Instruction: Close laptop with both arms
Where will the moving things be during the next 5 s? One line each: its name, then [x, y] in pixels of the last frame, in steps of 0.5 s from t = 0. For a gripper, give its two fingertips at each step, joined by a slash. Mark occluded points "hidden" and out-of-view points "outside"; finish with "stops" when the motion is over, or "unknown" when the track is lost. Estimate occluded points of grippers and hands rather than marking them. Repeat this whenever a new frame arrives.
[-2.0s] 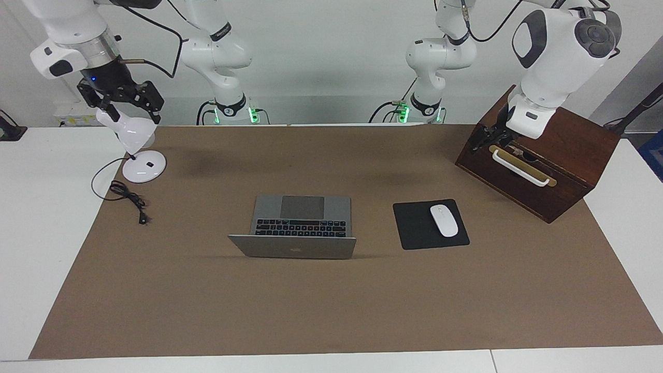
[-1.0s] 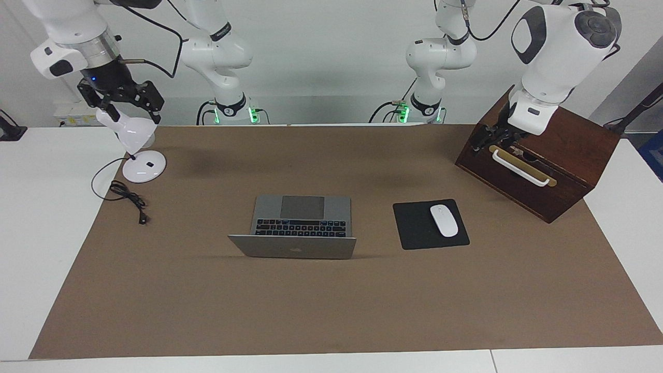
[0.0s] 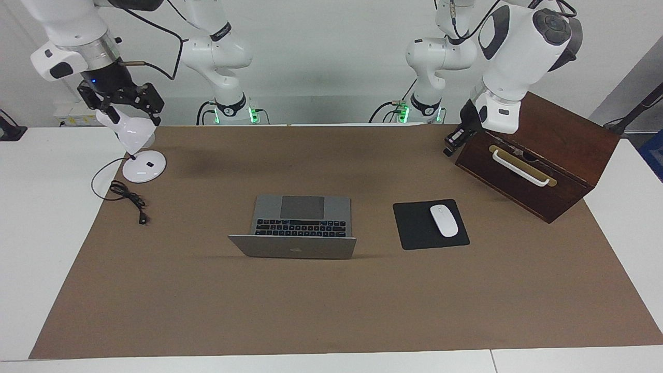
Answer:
robot's left gripper: [447, 154]/[447, 153] [430, 171]/[430, 170] [401, 182]/[401, 182] [377, 190]/[376, 190] [362, 201]/[361, 201] [352, 205]/[352, 205] [345, 208]/[345, 208] stops
robot's right gripper: [118, 123]/[156, 125] [117, 138]/[156, 140] [123, 170]/[159, 170] [142, 212]/[151, 212] [167, 245]/[167, 245] [204, 256]/[205, 256] [252, 250]/[252, 250] [279, 254]/[279, 254] [278, 260]/[279, 260] [285, 258]/[285, 258] [287, 254]/[288, 254]

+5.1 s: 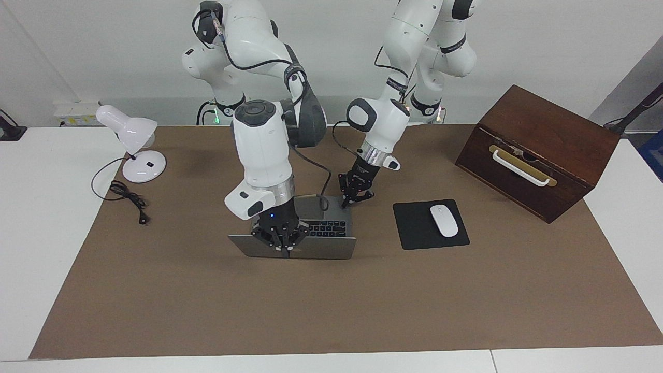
robot's right gripper: [288, 252]/[288, 252] [295, 235]/[295, 235] [296, 230]/[296, 230] [294, 225]/[294, 225] [293, 223]/[293, 223] [293, 219]/[293, 219] [293, 216]/[293, 216] stops

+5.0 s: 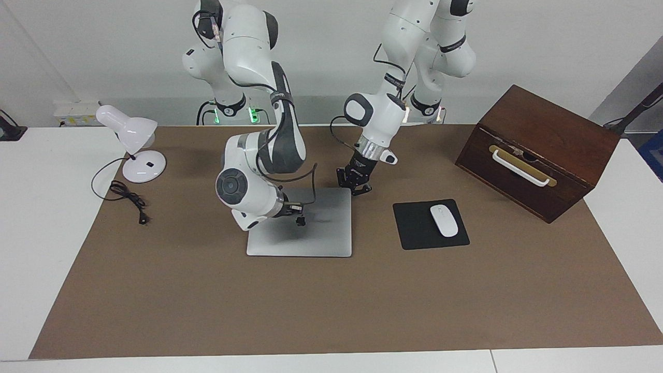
robot's left gripper: [342, 202]/[342, 202] [342, 202]/[342, 202] [342, 202]/[342, 202] [343, 202]/[343, 202] [350, 204]/[350, 204] [356, 206]/[355, 206] [373, 213]/[373, 213] [394, 224]/[393, 223] [416, 230]/[416, 230] [430, 225]/[430, 225] [442, 217]/[442, 217]
robot's right gripper: [292, 212]/[292, 212] [290, 210]/[290, 210] [289, 209]/[289, 209] [287, 206]/[287, 206] [284, 204]/[285, 204] [277, 203]/[277, 203] [248, 200]/[249, 200] [208, 184]/[208, 184] [169, 163]/[170, 163] [133, 136]/[137, 136] [114, 122]/[152, 123]

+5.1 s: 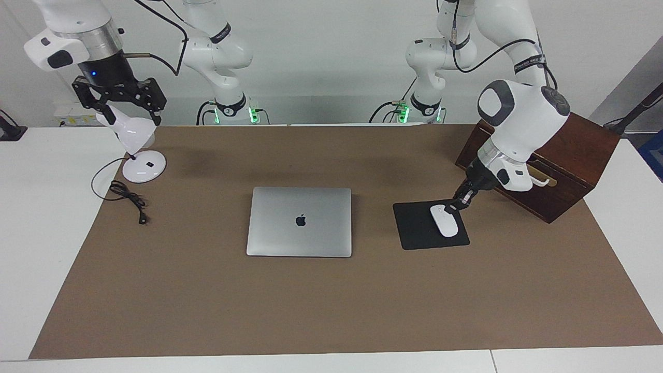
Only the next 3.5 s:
robot's left gripper: [449, 212]/[449, 211] [466, 183]/[467, 183] [472, 157]/[472, 157] [492, 157]/[495, 156] [484, 157]/[511, 151] stops

